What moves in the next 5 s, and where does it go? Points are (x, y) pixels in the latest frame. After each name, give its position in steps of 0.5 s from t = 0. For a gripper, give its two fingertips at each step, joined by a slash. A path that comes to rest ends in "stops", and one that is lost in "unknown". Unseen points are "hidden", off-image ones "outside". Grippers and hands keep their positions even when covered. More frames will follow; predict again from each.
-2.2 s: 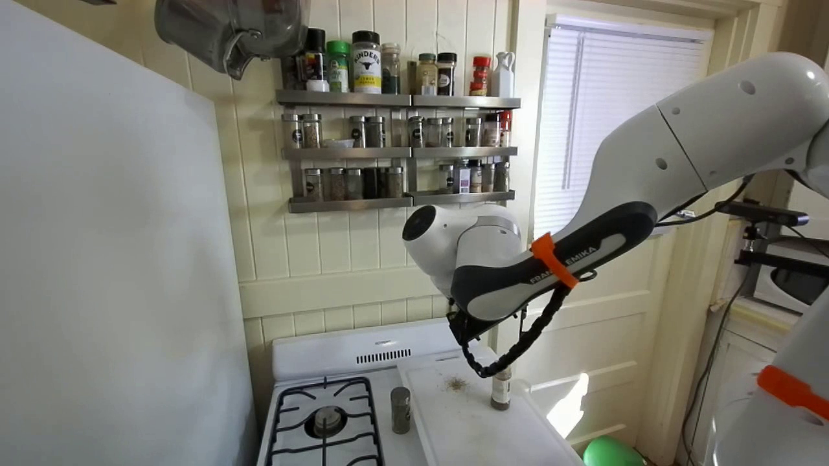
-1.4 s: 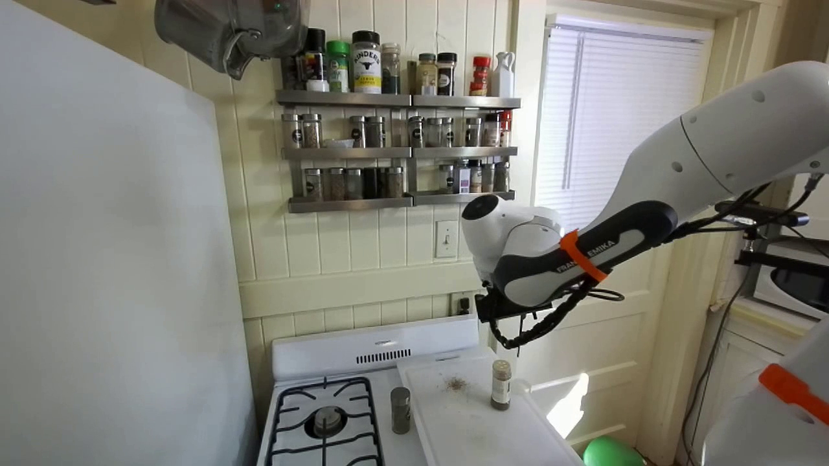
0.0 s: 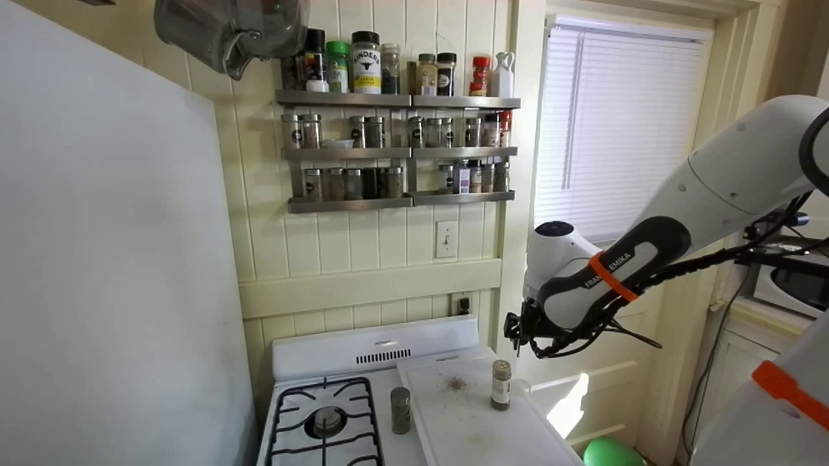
white jar lid: (521, 387) (521, 387) (521, 387) (521, 387) (521, 387) (518, 386) (517, 370) (507, 349) (497, 343) (494, 348) (496, 354)
gripper: (552, 348)/(516, 347) (558, 363)/(521, 360) (551, 370)/(515, 365) (543, 376)/(507, 372) (541, 381)/(507, 378) (528, 386)/(509, 384) (528, 377)/(510, 375) (521, 340)/(503, 340) (508, 330)/(490, 331) (501, 342)/(484, 344) (502, 351)/(485, 355)

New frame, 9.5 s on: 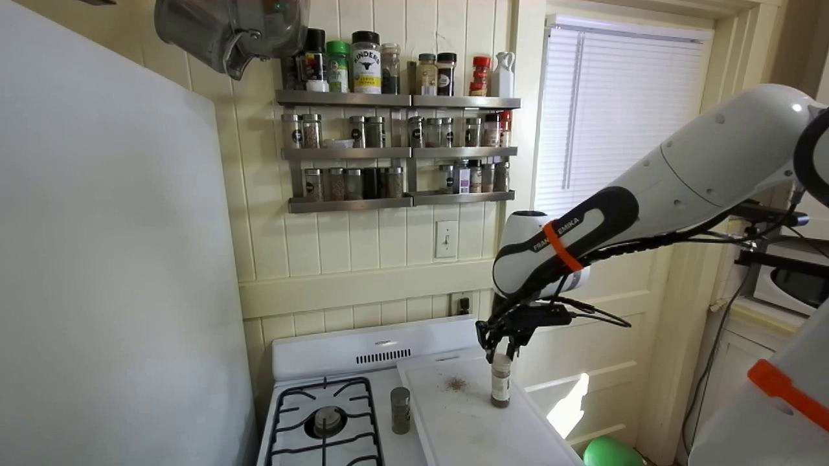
white jar lid: (501, 360) (501, 359) (501, 358) (498, 356) (490, 354) stops
spice jar with white label: (500, 383) (501, 382) (501, 382) (496, 379) (485, 375) stops
gripper: (509, 359)/(491, 361) (508, 358)/(491, 361) (510, 356)/(493, 360) (506, 354)/(489, 357) (496, 351)/(479, 353) (492, 352)/(475, 353) (493, 352)/(476, 355) (491, 350)/(474, 356) (500, 352)/(469, 364) (496, 341)/(465, 352) (494, 330)/(463, 339)

